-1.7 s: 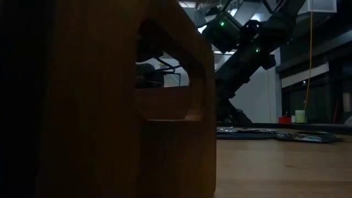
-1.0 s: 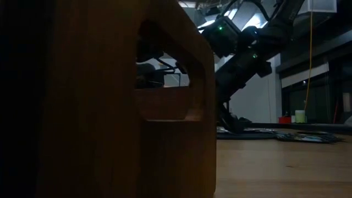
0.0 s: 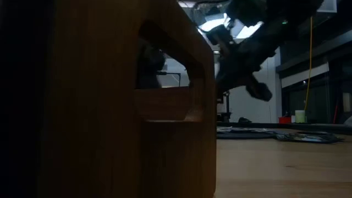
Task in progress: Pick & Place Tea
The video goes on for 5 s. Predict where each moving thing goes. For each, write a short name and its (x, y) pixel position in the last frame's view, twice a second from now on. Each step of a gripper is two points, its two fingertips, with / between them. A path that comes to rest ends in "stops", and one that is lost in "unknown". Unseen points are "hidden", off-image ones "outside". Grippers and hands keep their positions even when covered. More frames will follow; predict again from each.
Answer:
left gripper: (168, 105)/(177, 100) (175, 86)/(182, 80) (182, 68)/(187, 60) (190, 50)/(193, 40) (191, 49)/(193, 41) (192, 48)/(193, 41) (189, 45)/(189, 42) (162, 39)/(163, 38) (123, 29)/(124, 28) (96, 30)/(97, 28) (85, 41)/(86, 40)
right gripper: (197, 100)/(198, 102) (198, 83)/(199, 85) (200, 66)/(201, 67) (201, 48)/(202, 50) (202, 47)/(203, 52) (202, 46)/(203, 55) (206, 47)/(207, 59) (211, 42)/(215, 56) (221, 28)/(227, 45) (229, 27)/(235, 44) (230, 32)/(236, 49)

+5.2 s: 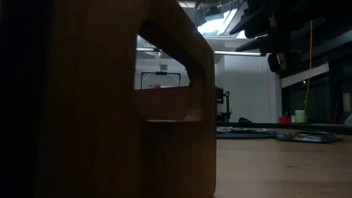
wooden tea box: (121, 99) (103, 99) (106, 99) stops
dark round placemat: (224, 134) (224, 134) (224, 134) (224, 134) (224, 134) (224, 134) (224, 134) (224, 134) (233, 135) (252, 137) (250, 137)
pink tea packet: hidden (207, 128) (207, 128) (207, 128) (207, 128) (207, 128) (207, 128) (207, 128) (210, 128) (218, 129) (217, 129)
pile of green tea packets: (309, 137) (309, 137) (309, 137) (309, 137) (309, 137) (309, 137) (309, 137) (309, 137) (315, 138) (337, 140) (338, 141)
pile of shiny tea packets: (232, 130) (232, 130) (232, 130) (232, 130) (232, 130) (232, 130) (232, 130) (232, 130) (238, 130) (250, 133) (249, 133)
left gripper: (83, 47)/(84, 45) (74, 58)/(76, 56) (73, 58)/(80, 53) (71, 55)/(84, 48) (104, 53)/(117, 43) (165, 74)/(177, 62) (159, 107)/(176, 101) (161, 123)/(176, 119) (165, 128)/(178, 125) (171, 129)/(181, 126) (171, 129)/(181, 126)
right gripper: (229, 34)/(235, 51) (233, 42)/(239, 58) (233, 42)/(239, 58) (233, 42)/(239, 58) (226, 51)/(232, 65) (212, 68)/(218, 76) (201, 71)/(204, 75) (203, 79)/(207, 83) (203, 102)/(208, 103) (197, 121)/(206, 124) (194, 124)/(203, 127)

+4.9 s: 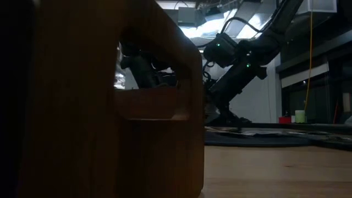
dark round placemat: (250, 137) (249, 137) (249, 138) (250, 138) (251, 138) (252, 138) (247, 138) (247, 138) (246, 138) (241, 137) (235, 137)
pink tea packet: (217, 129) (219, 128) (220, 128) (220, 128) (221, 128) (222, 128) (215, 128) (214, 128) (214, 128) (210, 128) (206, 128)
pile of shiny tea packets: (249, 133) (249, 133) (250, 133) (250, 133) (251, 133) (252, 133) (247, 133) (247, 133) (246, 133) (241, 132) (235, 132)
left gripper: (171, 129)/(181, 126) (171, 129)/(181, 126) (171, 129)/(181, 126) (171, 129)/(181, 126) (171, 129)/(181, 126) (171, 129)/(181, 126) (171, 129)/(181, 126) (169, 129)/(180, 126) (168, 129)/(179, 126) (171, 107)/(179, 100) (174, 85)/(179, 74)
right gripper: (195, 124)/(203, 127) (193, 124)/(201, 127) (192, 123)/(199, 127) (191, 123)/(197, 127) (190, 123)/(196, 127) (191, 124)/(196, 127) (190, 126)/(192, 128) (189, 125)/(191, 127) (189, 124)/(190, 126) (186, 102)/(188, 104) (184, 81)/(185, 82)

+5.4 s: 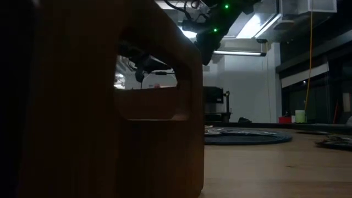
wooden tea box: (107, 99) (107, 99) (107, 99) (107, 99) (107, 99) (107, 99) (107, 99) (107, 99) (104, 99) (92, 100) (92, 100)
left gripper: (177, 68)/(179, 54) (178, 62)/(180, 49) (179, 58)/(180, 47) (178, 54)/(179, 49) (176, 51)/(176, 49) (161, 47)/(161, 45) (118, 38)/(119, 36) (84, 36)/(86, 34) (76, 50)/(78, 48) (65, 58)/(70, 55) (63, 58)/(75, 50)
right gripper: (182, 63)/(183, 65) (180, 59)/(181, 60) (179, 55)/(180, 57) (178, 53)/(181, 56) (181, 48)/(188, 56) (195, 36)/(205, 47) (223, 14)/(234, 28) (231, 9)/(243, 25) (227, 12)/(239, 30) (225, 15)/(236, 33) (224, 15)/(235, 33)

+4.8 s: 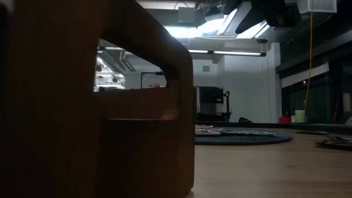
dark round placemat: (231, 136) (231, 136) (231, 136) (231, 136) (231, 136) (231, 136) (234, 138) (237, 139) (238, 139) (241, 141) (247, 141)
left gripper: (63, 59)/(74, 53) (63, 55)/(77, 47) (102, 44)/(116, 34) (169, 83)/(182, 73) (177, 113)/(190, 107) (180, 125)/(192, 121) (180, 129)/(192, 125) (181, 129)/(192, 126) (183, 130)/(194, 127) stops
right gripper: (224, 15)/(235, 33) (224, 15)/(235, 33) (223, 42)/(235, 55) (212, 92)/(226, 99) (212, 100)/(223, 106) (213, 100)/(222, 105) (214, 99)/(222, 104) (214, 98)/(223, 104) (216, 98)/(225, 105) (222, 108)/(230, 117) (216, 118)/(224, 127)

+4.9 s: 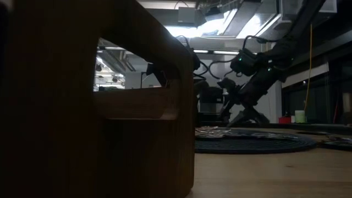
dark round placemat: (241, 141) (267, 141) (268, 139) (268, 139) (268, 139) (268, 139) stops
pink tea packet: (206, 128) (205, 127) (204, 127) (204, 127) (204, 127) (203, 127) (199, 122) (202, 107) (201, 92) (197, 84) (197, 84)
pile of shiny tea packets: (235, 134) (246, 135) stops
left gripper: (184, 131)/(196, 128) (184, 131)/(196, 128) (184, 131)/(196, 128) (184, 131)/(196, 128) (184, 131)/(196, 128) (184, 131)/(196, 128) (179, 122)/(191, 118) (179, 108)/(191, 101) (180, 98)/(190, 90) (182, 94)/(189, 83) (184, 93)/(190, 82)
right gripper: (218, 118)/(227, 127) (205, 120)/(215, 127) (207, 124)/(211, 125) (207, 124)/(210, 125) (205, 123)/(208, 124) (206, 124)/(208, 124) (204, 118)/(206, 120) (205, 99)/(206, 100) (200, 84)/(202, 85) (195, 75)/(196, 77) (195, 73)/(196, 75)

